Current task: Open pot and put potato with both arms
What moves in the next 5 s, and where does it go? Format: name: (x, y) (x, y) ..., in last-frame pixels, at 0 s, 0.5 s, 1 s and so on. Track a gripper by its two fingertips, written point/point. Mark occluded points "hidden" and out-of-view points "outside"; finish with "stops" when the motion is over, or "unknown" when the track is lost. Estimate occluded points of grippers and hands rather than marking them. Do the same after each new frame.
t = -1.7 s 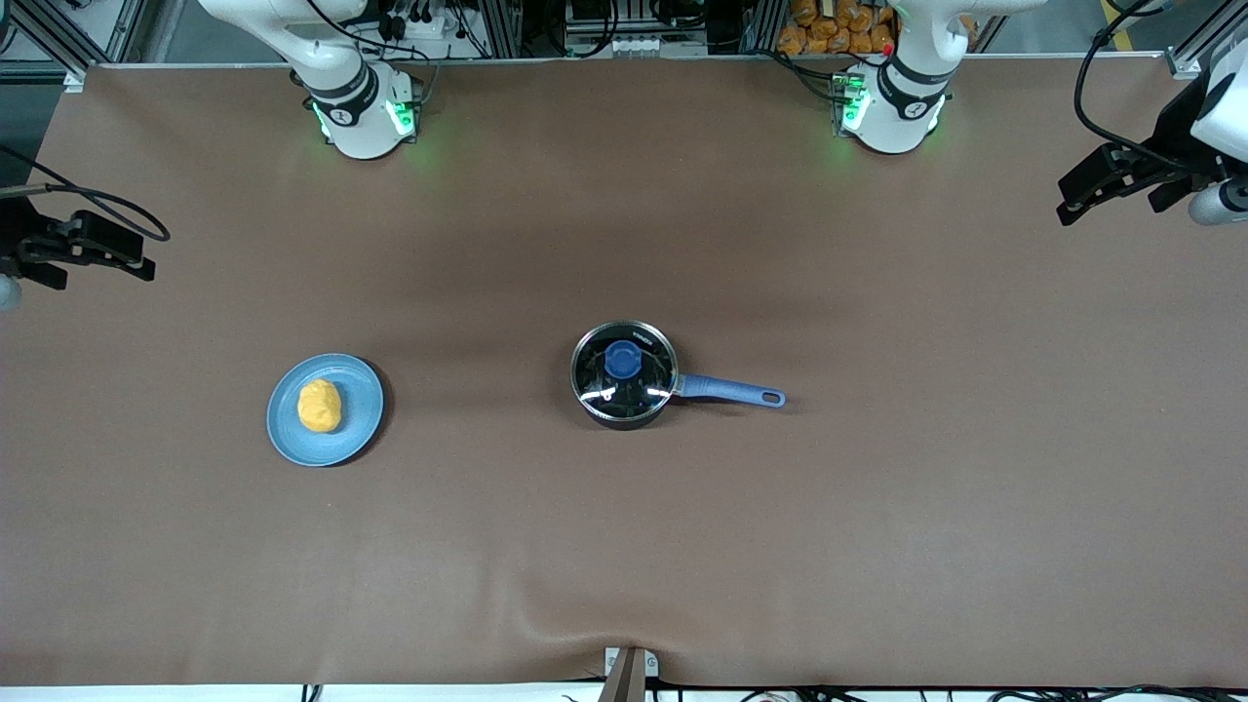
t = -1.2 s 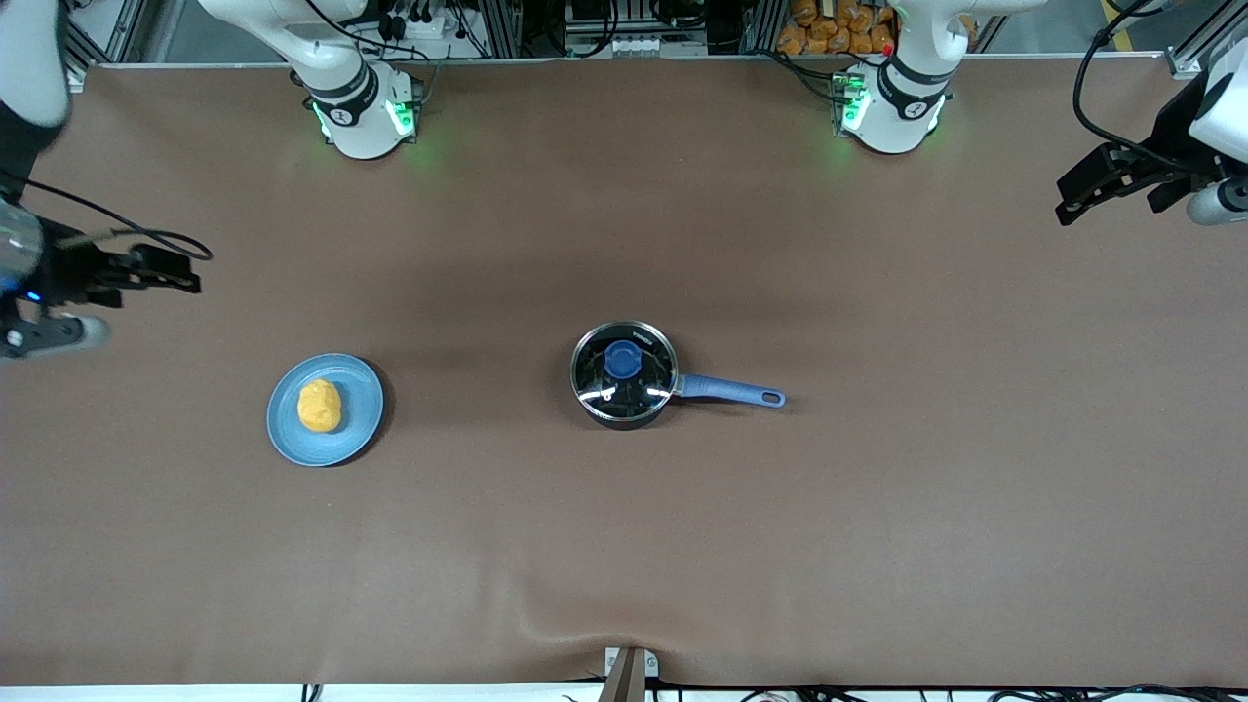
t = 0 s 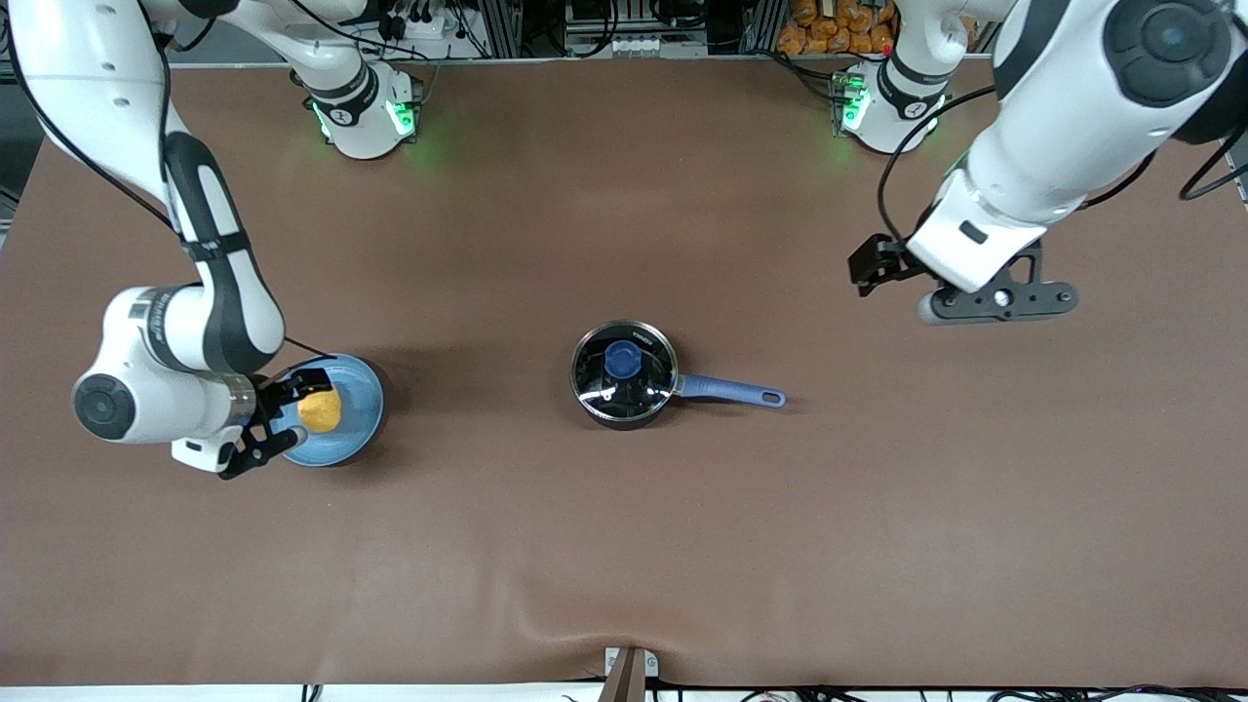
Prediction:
yellow potato: (320, 406) (323, 409) (326, 409) (321, 428) (333, 446) (391, 440) (428, 429) (454, 421) (472, 417) (502, 404) (565, 380)
glass lid with blue knob: (624, 371) (624, 371) (624, 371) (624, 371) (624, 371) (624, 371) (624, 371) (624, 371) (625, 371) (674, 372) (837, 390)
robot's left gripper: (863, 290)/(940, 286) (794, 304)/(868, 301) (721, 320)/(790, 319) (643, 329)/(706, 334) (605, 347)/(663, 354) (599, 356)/(656, 360) (597, 357)/(651, 358) (599, 362)/(647, 363) (602, 365)/(637, 366) (648, 361)/(688, 360) (830, 387)/(872, 383)
robot's right gripper: (280, 410)/(326, 385) (299, 412)/(341, 390) (306, 409)/(341, 390) (307, 423)/(333, 407) (317, 445)/(344, 426) (374, 438)/(403, 420) (415, 424)/(446, 409) (438, 414)/(470, 401) (452, 412)/(485, 400) (486, 395)/(519, 386) (553, 370)/(587, 360)

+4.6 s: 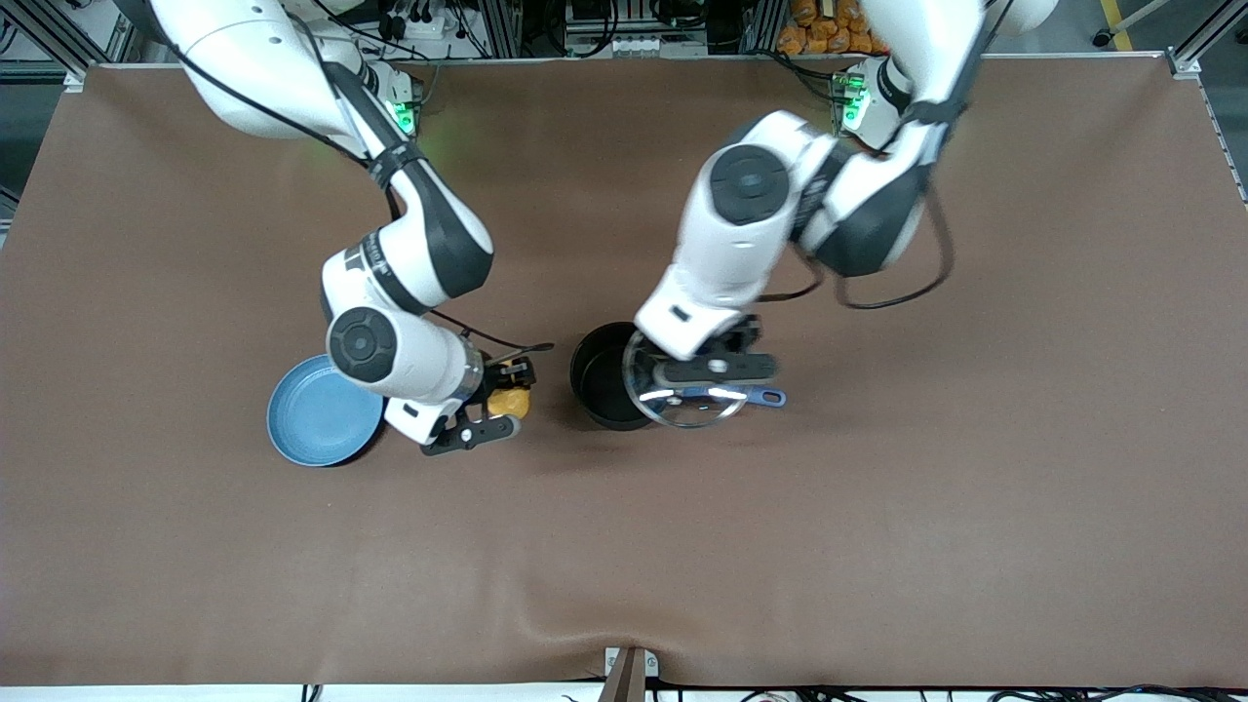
yellow potato: (507, 402) (574, 376) (618, 386) (619, 380) (622, 376) stops
glass lid with blue knob: (686, 372) (859, 392) (906, 409) stops
robot's left gripper: (667, 361)/(709, 360) (851, 390)/(892, 385) (897, 407)/(932, 404) (900, 401)/(933, 400) (903, 405)/(942, 404) (927, 423)/(982, 420) (977, 369)/(1044, 367) (1032, 280)/(1111, 277) (1047, 274)/(1129, 271) stops
robot's right gripper: (492, 393)/(525, 383) (558, 371)/(592, 360) (599, 383)/(632, 371) (601, 378)/(632, 367) (606, 375)/(636, 364) (613, 372)/(642, 361) (613, 372)/(642, 362) (608, 375)/(647, 361) (586, 382)/(638, 365) (418, 394)/(480, 382) (238, 369)/(307, 359)

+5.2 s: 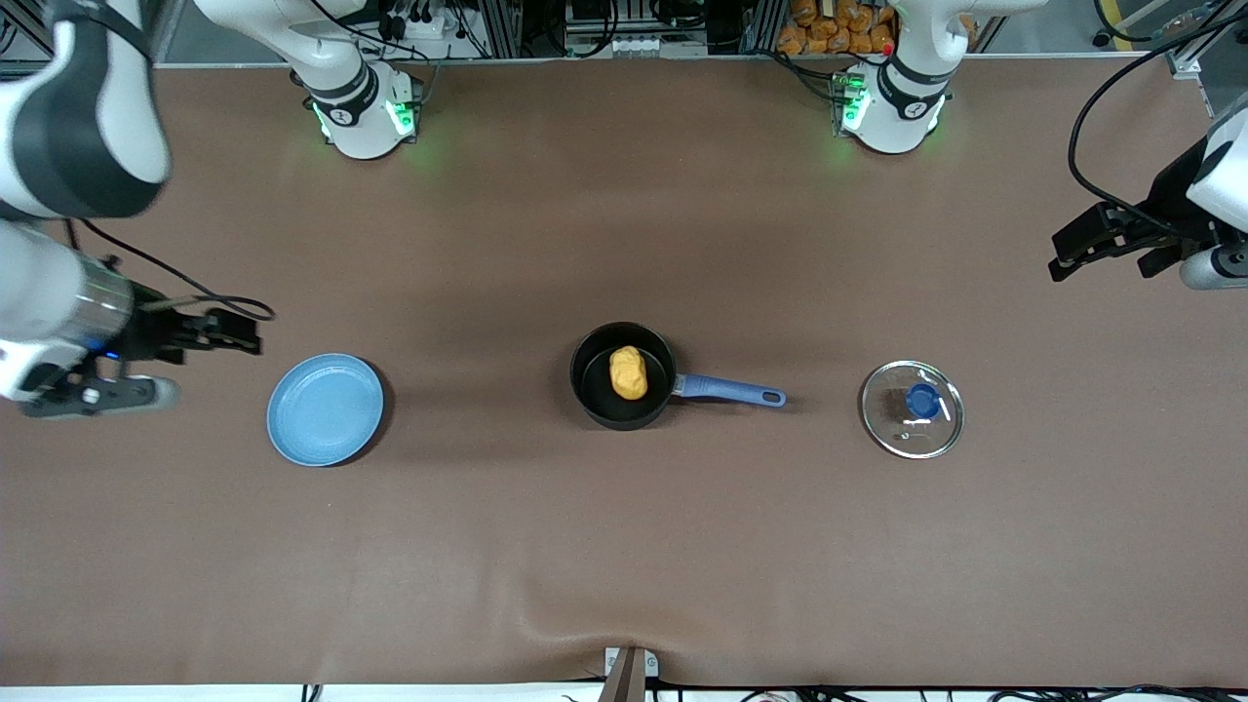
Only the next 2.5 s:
robot's left gripper: (1056, 275)/(1138, 271) (1057, 275)/(1139, 271) (1053, 269)/(1135, 265) (1056, 248)/(1138, 244) (1060, 238)/(1143, 233) (1070, 239)/(1153, 234)
robot's right gripper: (181, 354)/(252, 345) (94, 307)/(173, 303) (87, 300)/(165, 295) stops

